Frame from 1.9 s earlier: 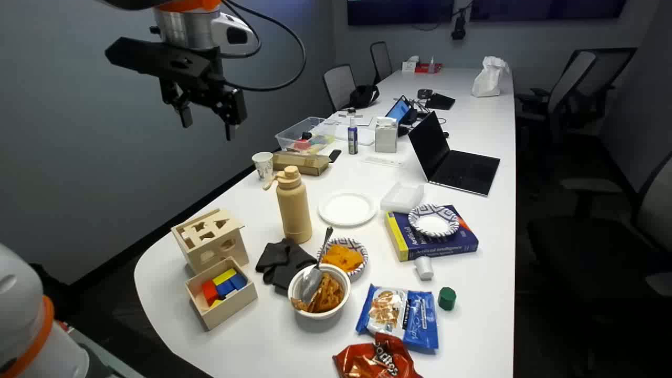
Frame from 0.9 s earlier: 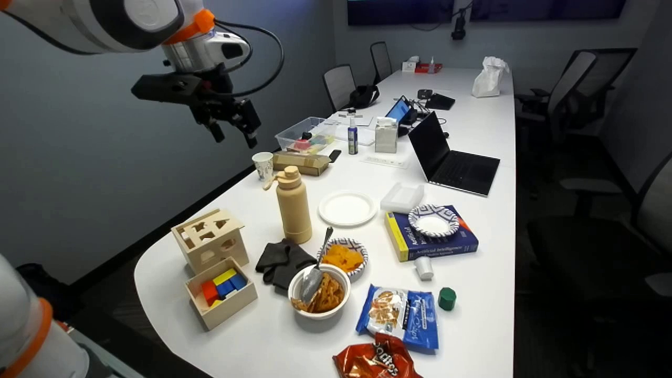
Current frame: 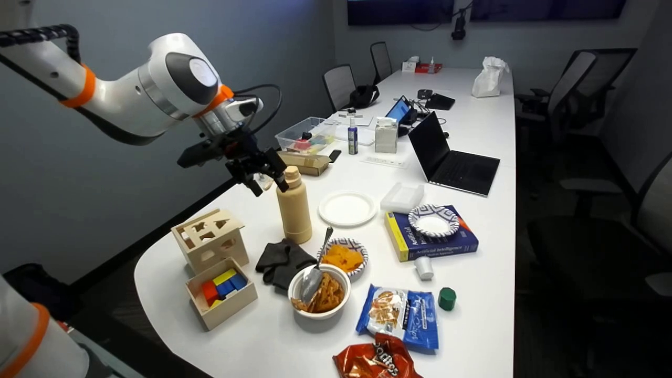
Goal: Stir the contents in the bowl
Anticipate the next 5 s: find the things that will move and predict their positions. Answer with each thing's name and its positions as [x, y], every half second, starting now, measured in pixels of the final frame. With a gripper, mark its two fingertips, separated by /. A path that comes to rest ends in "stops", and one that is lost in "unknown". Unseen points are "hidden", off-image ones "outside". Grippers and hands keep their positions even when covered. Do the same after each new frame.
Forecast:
flat brown pretzel: [323, 297] [323, 297] [323, 297] [323, 297] [323, 297] [323, 297] [321, 299] [320, 301] [328, 341] [330, 348] [330, 348]
flat brown pretzel: [331, 291] [331, 291] [331, 291] [331, 291] [331, 291] [331, 291] [332, 292] [334, 293] [349, 308] stops
gripper: [286, 189]/[262, 194] [289, 196]/[263, 201] [307, 210]/[283, 214] [319, 218]/[297, 222] [333, 225]/[312, 230] [341, 232]/[320, 237] [345, 238]/[329, 242] [340, 240]/[336, 241] [338, 239]/[337, 239] [329, 236]/[328, 236] [329, 234]/[328, 233]

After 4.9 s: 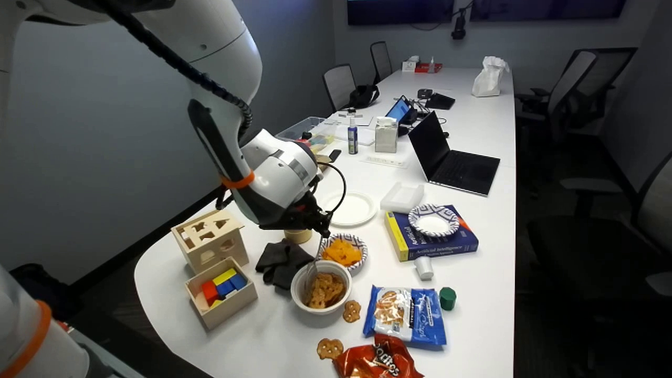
gripper: [327, 235]/[326, 235] [335, 226]/[334, 226] [332, 213]/[331, 213] [330, 224]/[328, 223] [320, 230]/[319, 230] [323, 226]/[321, 226] [334, 227]/[333, 227] [316, 233]/[315, 233] [328, 229]/[327, 229] [332, 236]/[331, 236] [317, 234]/[316, 233]

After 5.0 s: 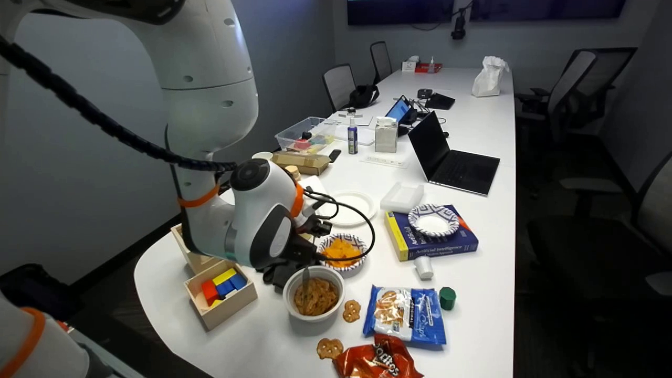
metal serving spoon: [307, 271] [316, 268] [325, 264] [333, 263] [318, 268] [311, 260] [323, 260] [328, 269] [319, 263] [310, 257] [314, 256]
gripper: [317, 234]/[316, 233] [321, 225]/[319, 225] [333, 218]/[332, 218] [345, 224]/[344, 224] [329, 231]/[328, 231] [315, 223]/[314, 223] [331, 219]/[329, 219] [339, 226]/[338, 226] [319, 228]/[318, 228] [310, 214]/[308, 214] [313, 211]/[312, 211]

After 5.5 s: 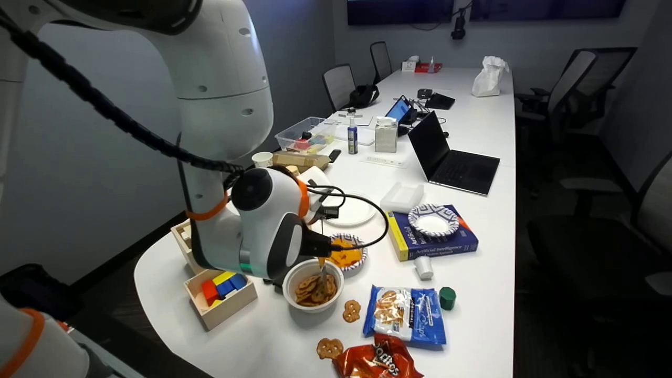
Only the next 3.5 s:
metal serving spoon: [322, 257] [314, 262] [309, 261] [319, 259] [323, 264] [316, 265] [316, 271] [318, 276]
gripper: [324, 216]/[322, 216] [314, 224]/[313, 224] [308, 219]/[307, 219] [325, 214]/[324, 214] [335, 225]/[334, 224] [332, 233]/[331, 233] [335, 230]/[331, 228] [344, 232]/[326, 224]

